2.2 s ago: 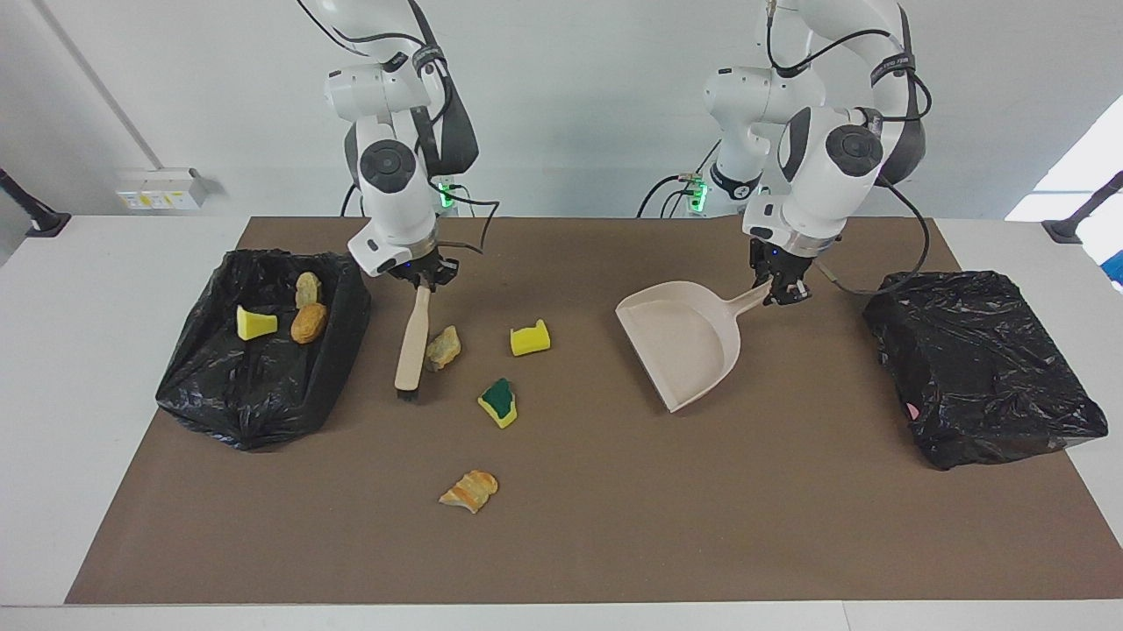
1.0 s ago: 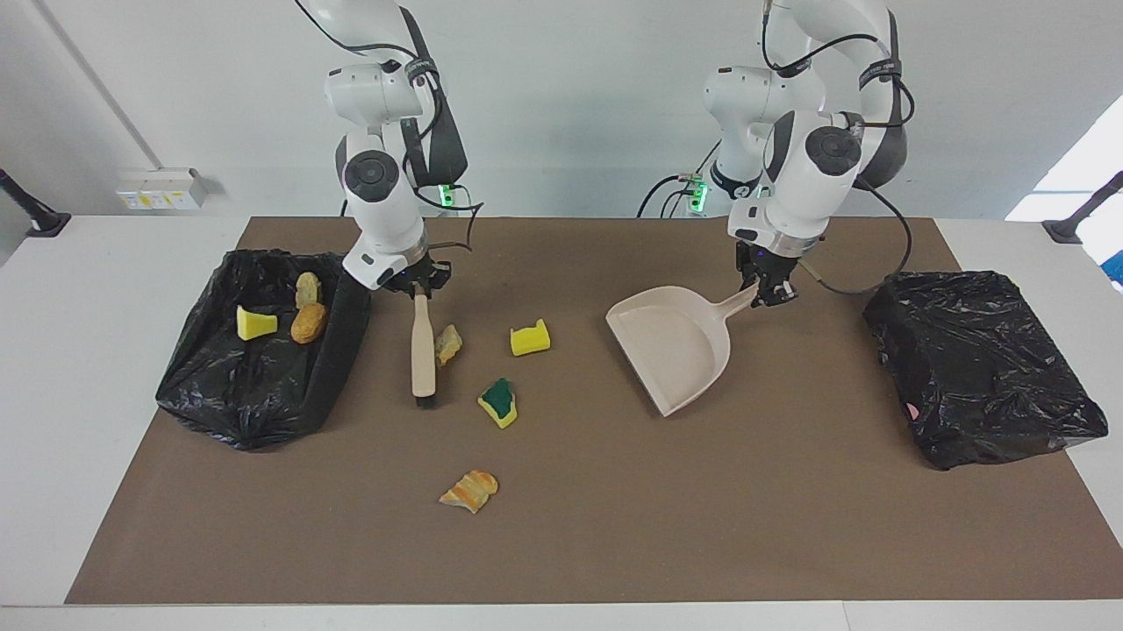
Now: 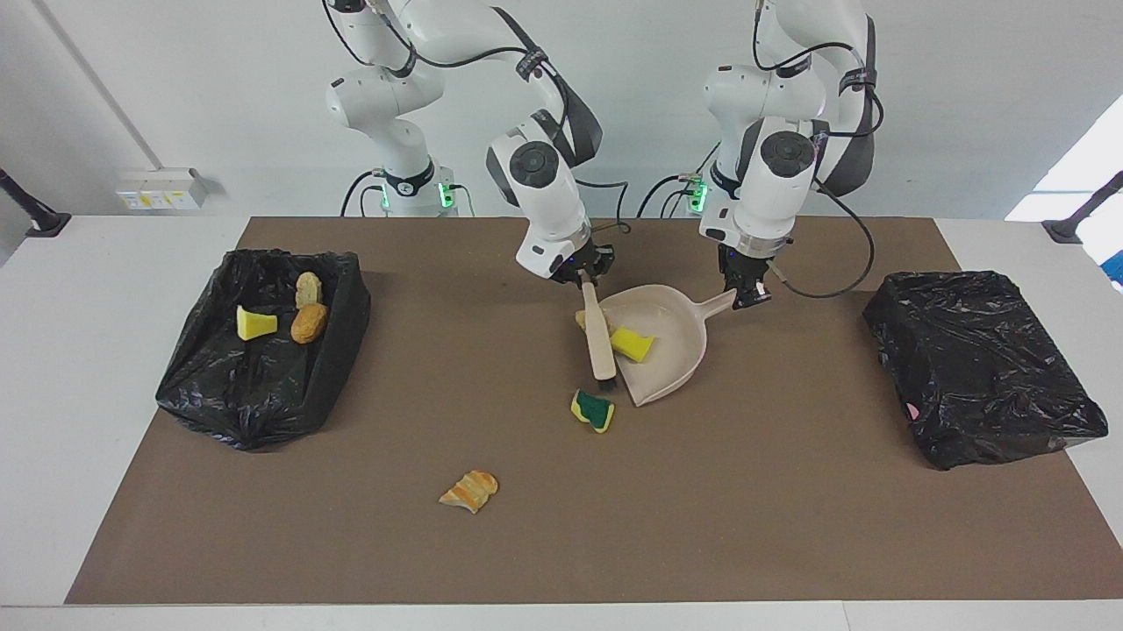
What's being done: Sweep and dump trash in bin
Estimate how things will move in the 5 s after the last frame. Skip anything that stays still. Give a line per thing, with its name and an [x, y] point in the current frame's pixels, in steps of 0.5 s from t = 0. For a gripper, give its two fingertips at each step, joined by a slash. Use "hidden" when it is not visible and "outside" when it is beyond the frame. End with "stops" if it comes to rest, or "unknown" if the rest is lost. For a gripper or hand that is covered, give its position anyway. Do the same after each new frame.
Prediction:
beige hand brush: [597, 333] [590, 325] [520, 360] [442, 407] [474, 420] [536, 419] [582, 369] [618, 333] [619, 308] [602, 277] [605, 258]
beige dustpan: [660, 337] [660, 337] [662, 342] [665, 346] [665, 347] [665, 347] [665, 347] [665, 347] [667, 351] [688, 362] [731, 367]
pale bread piece: [595, 323] [621, 326] [625, 329] [629, 332] [630, 333] [630, 333] [634, 330] [649, 318] [657, 322] [672, 337] [710, 342]
yellow sponge piece: [632, 344] [665, 347] [669, 352] [673, 355] [674, 356] [674, 356] [675, 355] [681, 351] [692, 348] [713, 355] [757, 359]
green and yellow sponge piece: [591, 410] [591, 410] [591, 410] [591, 410] [591, 410] [593, 406] [614, 368] [646, 335] [651, 338] [662, 355] [704, 361]
orange croissant piece: [469, 491] [469, 491] [469, 491] [469, 491] [512, 475] [568, 450] [614, 396] [652, 361] [659, 359] [676, 371] [720, 379]
robot's left gripper: [730, 295]/[738, 307] [730, 295]/[738, 307] [730, 296]/[740, 307] [730, 296]/[740, 307] [730, 296]/[740, 307] [730, 296]/[740, 307] [730, 296]/[740, 307] [730, 296]/[740, 307] [730, 297]/[741, 308] [743, 300]/[756, 310] [793, 296]/[809, 306]
robot's right gripper: [580, 288]/[593, 285] [574, 275]/[587, 272] [470, 325]/[484, 323] [402, 377]/[417, 375] [431, 401]/[445, 397] [496, 374]/[508, 368] [545, 325]/[556, 319] [598, 282]/[609, 277] [582, 265]/[594, 260] [568, 223]/[581, 220] [599, 211]/[611, 210]

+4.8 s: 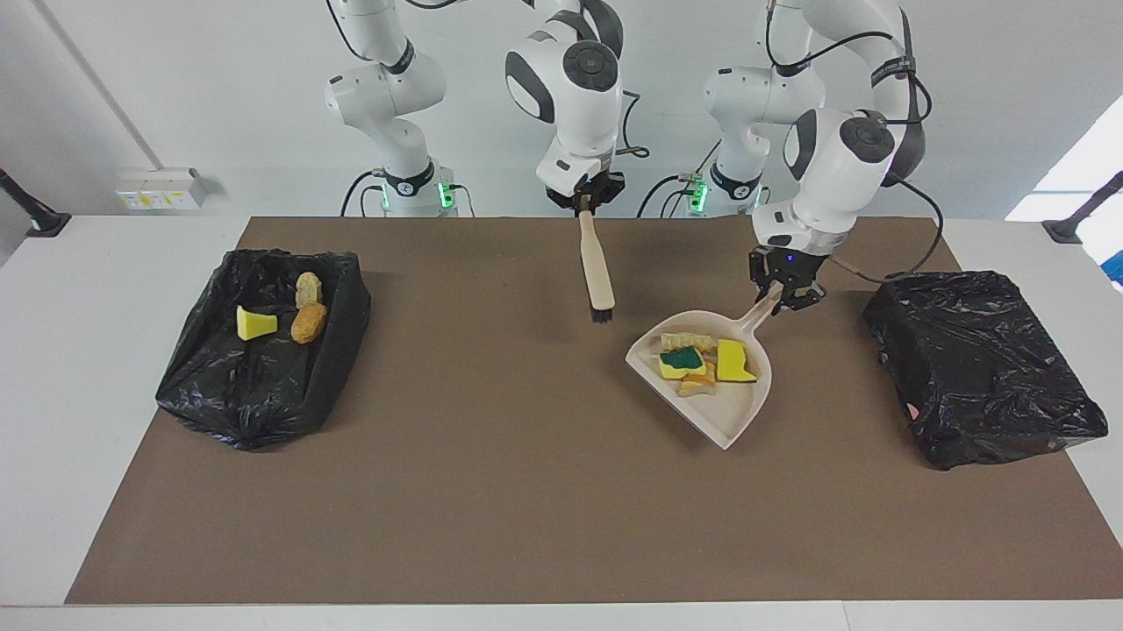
beige hand brush: [595, 263] [616, 252] [628, 253] [631, 256] [626, 260] [623, 264] [614, 258] stops
beige dustpan: [707, 368] [760, 366] [926, 339] [1004, 318] [1029, 307] [1039, 297] [1045, 303] [1054, 310] [1062, 316] [1063, 322] [1030, 334]
pale bread piece: [688, 344] [737, 340] [889, 313] [960, 296] [992, 285] [993, 275] [953, 288] [916, 296] stops
yellow sponge piece: [733, 361] [786, 357] [945, 325] [1016, 304] [1049, 296] [1062, 293] [1044, 311] [1029, 331] [1007, 351] [995, 363] hidden
green and yellow sponge piece: [681, 363] [732, 359] [896, 336] [972, 317] [995, 308] [994, 300] [965, 325] [939, 341] stops
orange croissant piece: [697, 379] [749, 378] [916, 357] [991, 338] [1016, 325] [1016, 316] [990, 327] [963, 341] stops
robot's left gripper: [765, 302]/[779, 312] [845, 283]/[861, 293] [960, 253]/[979, 262] [1034, 226]/[1055, 234] [1073, 223]/[1093, 231] [1114, 211]/outside outside outside outside outside [1106, 239]/outside
robot's right gripper: [579, 214]/[592, 212] [610, 202]/[622, 202] [617, 212]/[628, 211] [621, 216]/[632, 215] [618, 221]/[630, 221] [616, 224]/[632, 223] [604, 216]/[647, 216] [572, 203]/[619, 198] [523, 207]/[575, 196] [436, 214]/[493, 199] [369, 217]/[431, 207]

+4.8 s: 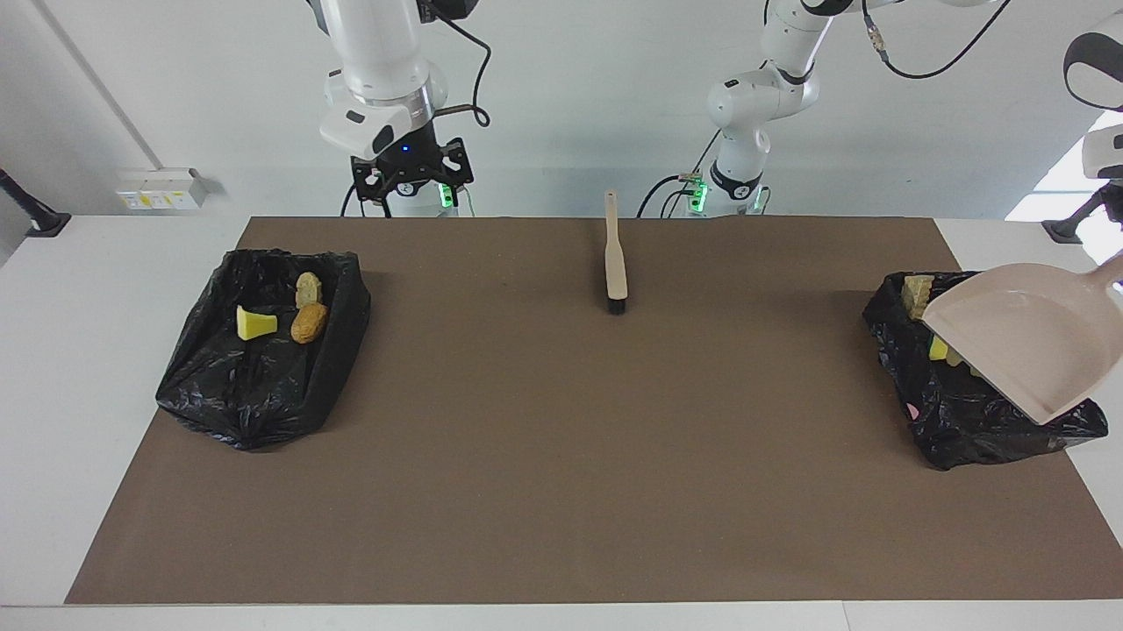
beige dustpan: [1035, 333] [1018, 335] [850, 354] [771, 365] [683, 393] [658, 413] [640, 428] stops
robot's left gripper: outside [1023, 236]/[1049, 242] [855, 254]/[875, 258] [705, 285]/[724, 288] [634, 336]/[650, 337] [627, 341]/[643, 342] [623, 345]/[640, 345] [616, 345]/[663, 345] [694, 358]/[743, 357] [783, 313]/[837, 318] [825, 263]/[885, 269]
robot's right gripper: [396, 213]/[457, 203] [325, 217]/[388, 211] [258, 220]/[323, 221] [250, 220]/[312, 223] stops

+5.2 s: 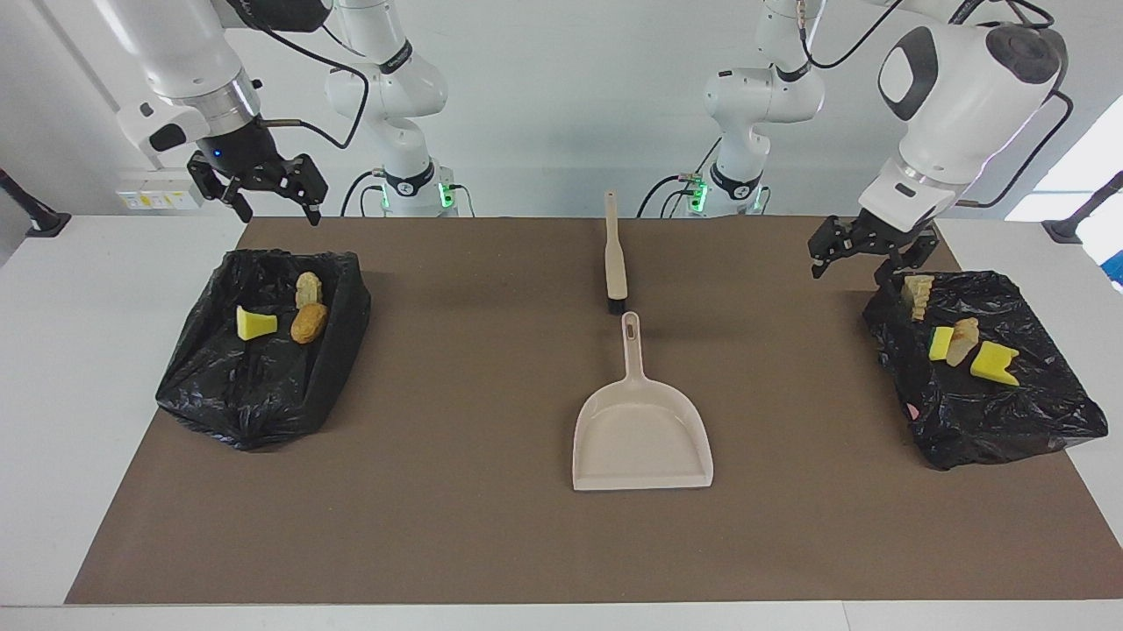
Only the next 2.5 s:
robot's left gripper: [837, 239]/[899, 245] [863, 213]/[926, 217] stops

